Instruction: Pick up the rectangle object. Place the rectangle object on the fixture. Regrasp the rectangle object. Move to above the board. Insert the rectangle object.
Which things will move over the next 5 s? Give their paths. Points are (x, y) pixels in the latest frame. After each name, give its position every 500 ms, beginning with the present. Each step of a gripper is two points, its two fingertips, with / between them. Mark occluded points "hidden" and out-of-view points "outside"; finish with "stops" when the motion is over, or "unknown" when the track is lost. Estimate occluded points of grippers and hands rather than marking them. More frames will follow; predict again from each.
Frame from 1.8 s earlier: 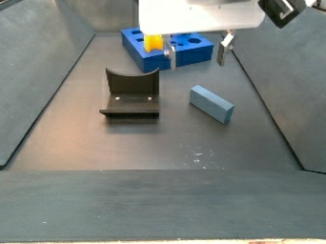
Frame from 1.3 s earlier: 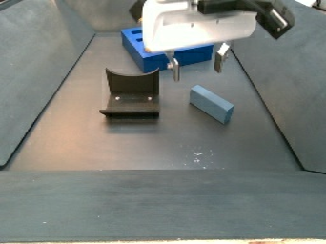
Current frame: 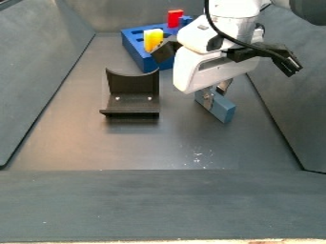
light blue rectangular block: (214, 104) (215, 104) (218, 104) (220, 104) (217, 101) (218, 97) (217, 95) (217, 95) (215, 93) (218, 75) (222, 55)
gripper: (205, 108)/(221, 101) (207, 107)/(218, 102) (210, 107)/(221, 102) (212, 107)/(223, 102) (208, 101)/(220, 96) (210, 100)/(222, 95) (208, 99)/(220, 94) (208, 99)/(220, 94) (205, 97)/(218, 93) (208, 79)/(220, 74) (212, 58)/(226, 54)

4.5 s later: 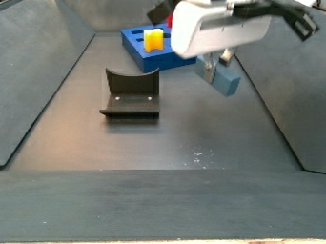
light blue rectangular block: (218, 75) (222, 55) (213, 57) (204, 59) (191, 64) (167, 70) (142, 49) (132, 35) (129, 28) (130, 38) (131, 61)
gripper: (208, 79)/(220, 74) (212, 58)/(226, 54) (217, 35)/(232, 32) (197, 54)/(215, 53) (175, 67)/(194, 68) (156, 74)/(174, 76) (125, 41)/(146, 43) (118, 33)/(139, 34) (119, 31)/(140, 31) (120, 35)/(141, 34) (122, 68)/(141, 68)

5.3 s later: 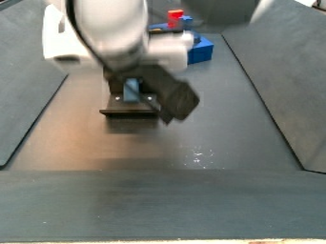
light blue rectangular block: (131, 77) (131, 87) stops
gripper: (122, 82)/(140, 82) (122, 87)/(139, 87) (109, 76)/(148, 75) (104, 52)/(146, 50) (102, 23)/(146, 20) (107, 6)/(148, 2) (107, 8)/(149, 3) (108, 11)/(149, 4) stops

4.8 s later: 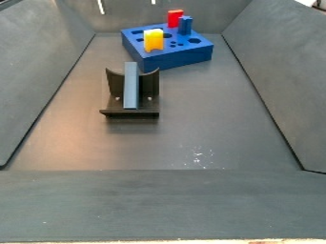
light blue rectangular block: (131, 85) (131, 85) (131, 85) (131, 85) (131, 85) (131, 85) (131, 85) (131, 85) (133, 85) (127, 63) (120, 32)
gripper: (107, 13)/(150, 5) (107, 11)/(151, 5) (106, 10)/(151, 5) (105, 7)/(151, 5) (105, 6)/(152, 4) (110, 25)/(154, 21) (114, 56)/(155, 52) (117, 77)/(154, 74) (128, 87)/(144, 86) (120, 62)/(137, 62) (113, 29)/(132, 30)

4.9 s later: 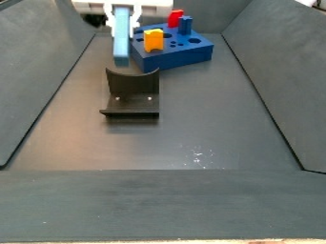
light blue rectangular block: (121, 37) (114, 12) hidden hidden (170, 2) (171, 3) (174, 4) (174, 4) (174, 5) (172, 4) (170, 3)
gripper: (114, 37)/(133, 38) (108, 1)/(129, 2) outside outside outside outside outside outside outside outside outside

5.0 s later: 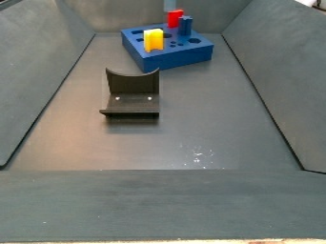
light blue rectangular block: (170, 3) (160, 3) (156, 3) (149, 5) (144, 7) (140, 9) (136, 10) (136, 11) (137, 11) stops
gripper: outside outside outside outside outside/(150, 3) (141, 3)/(146, 7) (135, 7)/(140, 11) (136, 7)/(141, 12) (137, 5)/(142, 10) (138, 6)/(142, 11) (138, 10)/(142, 14)

